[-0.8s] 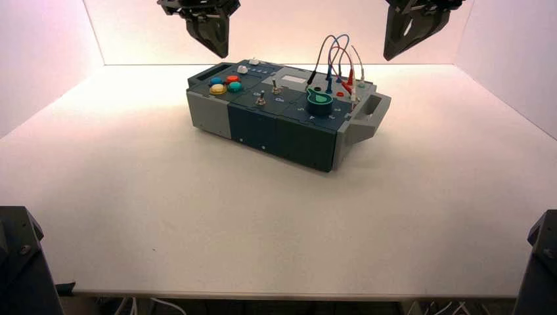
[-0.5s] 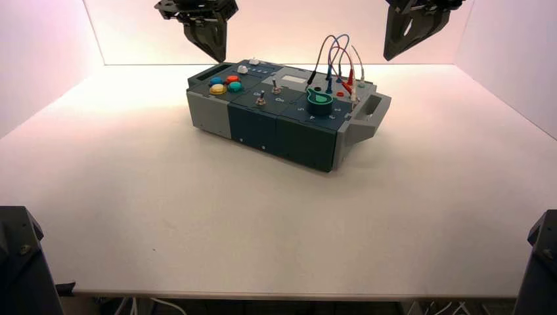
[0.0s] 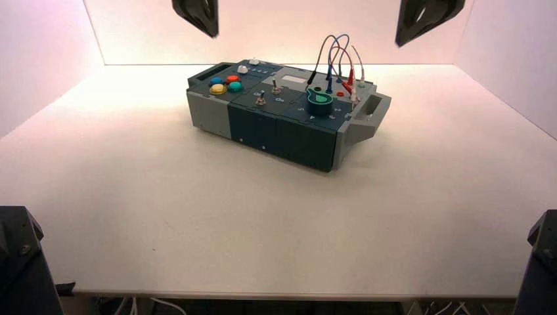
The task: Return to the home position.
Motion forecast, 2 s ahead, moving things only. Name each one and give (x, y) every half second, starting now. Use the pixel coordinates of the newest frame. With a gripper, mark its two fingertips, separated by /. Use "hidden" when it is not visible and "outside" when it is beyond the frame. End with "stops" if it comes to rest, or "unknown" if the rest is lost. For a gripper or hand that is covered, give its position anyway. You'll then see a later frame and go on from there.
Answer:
left gripper: (212, 37)/(217, 36) (185, 1)/(189, 0) outside outside outside
right gripper: (397, 44)/(400, 46) (423, 6)/(426, 8) outside outside outside

